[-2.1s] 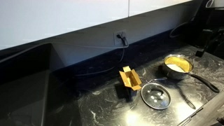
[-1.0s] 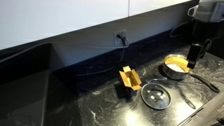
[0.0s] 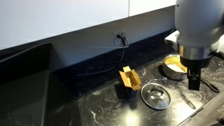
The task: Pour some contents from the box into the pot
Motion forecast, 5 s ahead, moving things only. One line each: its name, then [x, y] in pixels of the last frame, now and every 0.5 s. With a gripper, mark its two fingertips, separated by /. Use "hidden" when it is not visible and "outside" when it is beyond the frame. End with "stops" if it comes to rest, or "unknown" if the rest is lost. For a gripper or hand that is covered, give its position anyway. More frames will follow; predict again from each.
gripper: [191, 69]/[192, 87] [182, 73]/[190, 92] [173, 75]/[187, 92] [164, 71]/[182, 83] [159, 70]/[177, 79] [145, 86]/[163, 90] [139, 104]/[155, 99] [136, 97]/[150, 91] [132, 94]/[145, 89] [127, 97]/[140, 92] [123, 96]/[135, 90]

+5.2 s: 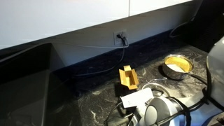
open blue pasta box: [129, 83] [129, 82] [129, 83] [129, 84] [143, 87] [166, 84] [178, 75] [181, 69] [183, 68] [182, 68] [181, 69]
gripper: [122, 95]/[134, 90] [122, 95]/[134, 91] [124, 93]/[130, 91] [125, 94]/[131, 93] [135, 97]/[143, 97] [151, 93]/[160, 96] [162, 82]/[171, 87] [167, 76]/[176, 81] [168, 77]/[176, 82] [168, 81]/[177, 86] [169, 82]/[178, 86]

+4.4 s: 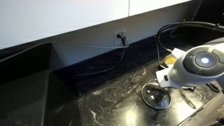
open blue pasta box: [182, 68] [181, 68] [180, 69] [179, 69] [181, 67] [184, 65] [185, 64] [184, 64] [183, 63] [180, 62] [177, 58]
gripper: [168, 81]/[177, 85] [169, 82]/[178, 86] [168, 80]/[177, 84] [171, 74]/[180, 78] [175, 69]/[184, 73] [178, 66]/[187, 70] [178, 65]/[187, 70] [179, 64]/[188, 69] [179, 61]/[188, 66] [176, 61]/[184, 66] [172, 56]/[180, 61]

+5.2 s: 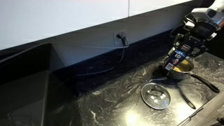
open blue pasta box: [177, 58] [177, 61] [175, 64] [180, 60] [184, 54] [186, 48] [182, 46] [168, 53] [157, 60] [152, 61] [138, 67]
gripper: [172, 56]/[180, 61] [172, 60]/[180, 65] [167, 66]/[175, 70] [172, 65]/[181, 68] [178, 60]/[187, 63] [175, 57]/[185, 59] [169, 58]/[179, 60] [155, 64]/[164, 66] [146, 73]/[154, 75] [146, 73]/[154, 75] [132, 77]/[139, 77]

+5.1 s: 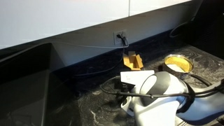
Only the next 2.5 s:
open blue pasta box: [133, 69] [127, 77] [126, 79] stops
gripper: [129, 80]/[136, 79] [124, 89]/[131, 88] [124, 91]/[130, 90] [120, 94]/[133, 91] [122, 96]/[137, 93] [137, 91]/[155, 91]

